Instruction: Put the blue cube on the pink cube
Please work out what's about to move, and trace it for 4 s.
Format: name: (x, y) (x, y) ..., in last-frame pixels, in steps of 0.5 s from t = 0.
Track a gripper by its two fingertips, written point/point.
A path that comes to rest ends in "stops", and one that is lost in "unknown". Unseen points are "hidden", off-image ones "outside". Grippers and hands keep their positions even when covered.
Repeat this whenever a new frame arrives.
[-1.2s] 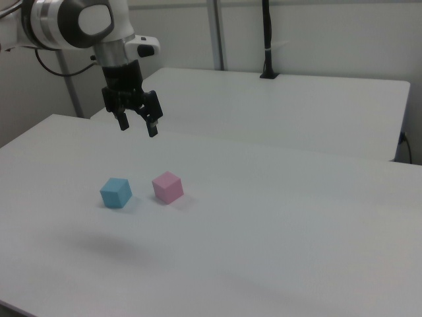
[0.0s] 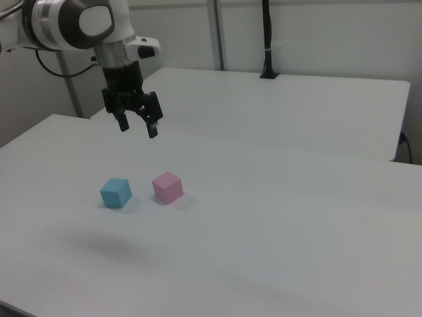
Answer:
blue cube: (116, 193) (116, 193) (116, 193) (115, 193) (118, 189) (134, 172) (152, 167) (164, 170) (167, 172)
gripper: (153, 136)/(126, 130) (134, 146)/(107, 142) (121, 168)/(94, 166) (121, 185)/(95, 184) (121, 194)/(102, 191) (134, 174)/(119, 171) (163, 172)/(149, 169) (171, 171)/(157, 168) (175, 171)/(152, 167)

